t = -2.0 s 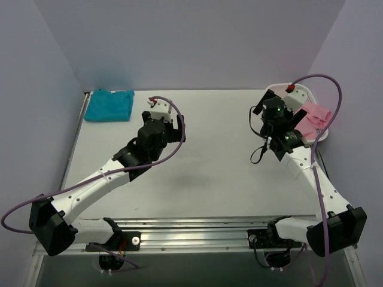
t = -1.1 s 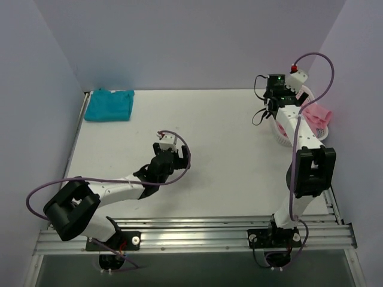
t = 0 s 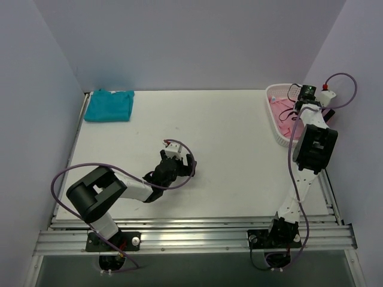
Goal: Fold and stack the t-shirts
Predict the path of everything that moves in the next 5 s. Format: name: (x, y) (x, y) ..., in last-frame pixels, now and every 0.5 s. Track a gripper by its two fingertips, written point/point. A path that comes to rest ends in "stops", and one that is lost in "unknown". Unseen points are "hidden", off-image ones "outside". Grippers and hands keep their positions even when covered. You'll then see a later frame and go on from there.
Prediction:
pink t-shirt: (301, 118) (301, 118) (295, 109) (253, 106) (174, 117) (183, 136) (190, 151) stops
robot's left gripper: (179, 158)/(196, 161) (181, 160)/(198, 163) (188, 160)/(205, 164) (184, 158)/(202, 161) (162, 150)/(182, 149) (147, 154)/(166, 150) (155, 160)/(174, 157) (184, 139)/(203, 137) (222, 144)/(239, 147) (242, 133)/(257, 144) (246, 139)/(256, 155)
robot's right gripper: (309, 115)/(320, 126) (319, 126)/(319, 126) (302, 94)/(302, 94) (243, 69)/(243, 69) (176, 82)/(176, 82) (225, 115)/(225, 115) (234, 144)/(235, 144) (228, 140)/(249, 144) (247, 138)/(269, 145) (258, 135)/(280, 144) (264, 136)/(286, 146)

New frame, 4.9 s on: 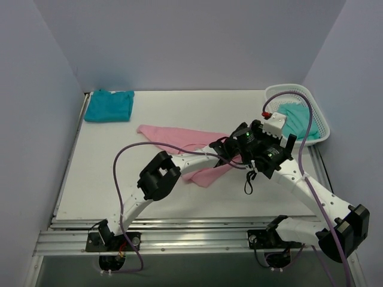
pink t-shirt: (190, 151) (190, 151) (190, 151) (189, 151) (185, 151) (182, 151) (182, 151) (183, 150) (190, 142) (196, 122) (196, 124)
robot's left gripper: (245, 135)/(257, 150) (247, 150)/(255, 166) (248, 146)/(256, 160) (249, 152)/(249, 152) (239, 155)/(239, 155) (235, 154)/(236, 157) (236, 149)/(236, 150) (230, 145)/(231, 145) (209, 70)/(209, 70) (191, 64)/(191, 64) (176, 60)/(176, 60)
robot's right gripper: (265, 135)/(286, 145) (265, 139)/(287, 148) (265, 140)/(288, 148) (264, 142)/(285, 149) (259, 143)/(282, 149) (260, 142)/(282, 149) (261, 137)/(283, 146) (255, 133)/(276, 144) (234, 135)/(255, 143) (200, 163)/(220, 165) (187, 160)/(207, 162)

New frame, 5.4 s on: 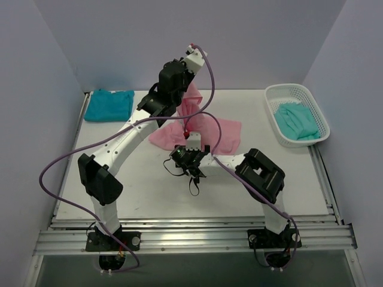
pink t-shirt: (196, 126) (194, 122) (192, 121) (190, 121) (185, 125) (212, 142) (201, 143) (200, 151) (200, 166) (197, 178) (194, 182)
robot's left gripper: (179, 69)/(179, 69) (177, 65)/(177, 65) (177, 66)/(177, 66) (177, 66)/(177, 66) (173, 74)/(173, 74) (139, 97)/(139, 97) (122, 105)/(122, 105) (108, 123)/(108, 123) (105, 127)/(105, 127) (154, 115)/(154, 115) (143, 121)/(155, 120)
robot's right gripper: (183, 160)/(202, 160) (186, 145)/(205, 147) (196, 139)/(212, 143) (204, 140)/(204, 140) (211, 131)/(211, 131) (282, 115)/(282, 115) (281, 118)/(281, 118) (294, 108)/(294, 108) (315, 104)/(315, 104) (243, 136)/(243, 136) (238, 129)/(253, 137)

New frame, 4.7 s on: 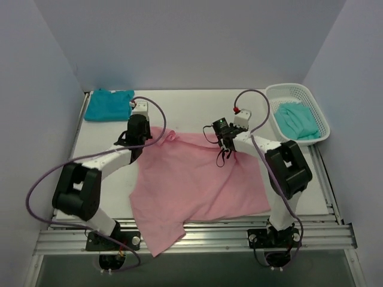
robot's left gripper: (145, 127)/(145, 127) (138, 112)/(155, 109) (142, 105)/(162, 100) (163, 132)/(177, 129) (169, 136)/(183, 132) (172, 141)/(184, 136) (167, 140)/(176, 136) (163, 126)/(171, 121) (159, 92)/(169, 86) (163, 116)/(173, 113) (162, 140)/(167, 138)
robot's right gripper: (244, 140)/(244, 140) (237, 118)/(252, 127) (237, 104)/(255, 115) (229, 132)/(248, 140) (231, 128)/(250, 138) (231, 129)/(250, 138) (232, 130)/(250, 139) (235, 128)/(254, 137) stops

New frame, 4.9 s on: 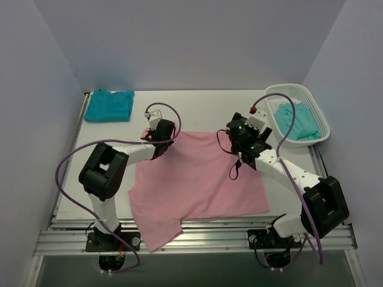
pink t-shirt: (193, 179) (193, 179) (193, 179) (192, 178) (192, 178) (192, 178) (193, 177) (202, 170) (203, 164) (206, 160) (206, 159)
robot's left gripper: (163, 139)/(167, 138) (158, 138)/(166, 135) (157, 132)/(166, 127) (151, 110)/(160, 105) (146, 107)/(157, 101) (155, 128)/(161, 126) (160, 130)/(163, 128) (151, 126)/(154, 125) (155, 119)/(157, 118) (150, 117)/(152, 116) (132, 102)/(135, 101)
robot's right gripper: (237, 127)/(256, 136) (238, 126)/(256, 136) (238, 126)/(257, 136) (239, 127)/(257, 137) (236, 128)/(255, 137) (243, 137)/(243, 137) (243, 132)/(243, 132) (250, 125)/(250, 125) (252, 122)/(252, 122) (261, 121)/(262, 121) (257, 114)/(266, 121)

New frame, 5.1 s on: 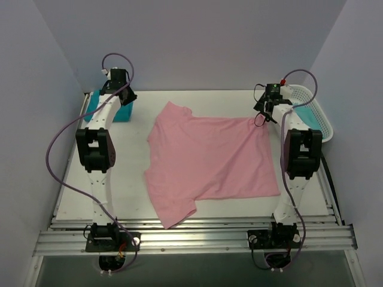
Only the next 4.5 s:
pink t-shirt: (206, 159) (206, 159) (206, 159) (205, 157) (200, 154) (188, 149) (186, 148) stops
robot's left gripper: (130, 100)/(134, 98) (154, 127)/(162, 123) (164, 146)/(172, 143) (165, 138)/(173, 135) (161, 130)/(168, 125) (145, 125)/(152, 120) (143, 114)/(150, 109) (146, 126)/(154, 122) (149, 138)/(157, 134) (151, 141)/(158, 138)
robot's right gripper: (260, 109)/(270, 117) (254, 116)/(267, 123) (261, 142)/(275, 151) (253, 152)/(265, 159) (251, 143)/(263, 150) (250, 142)/(262, 148) (248, 140)/(261, 147) (233, 166)/(243, 171) (237, 174)/(247, 178) (242, 176)/(251, 181)

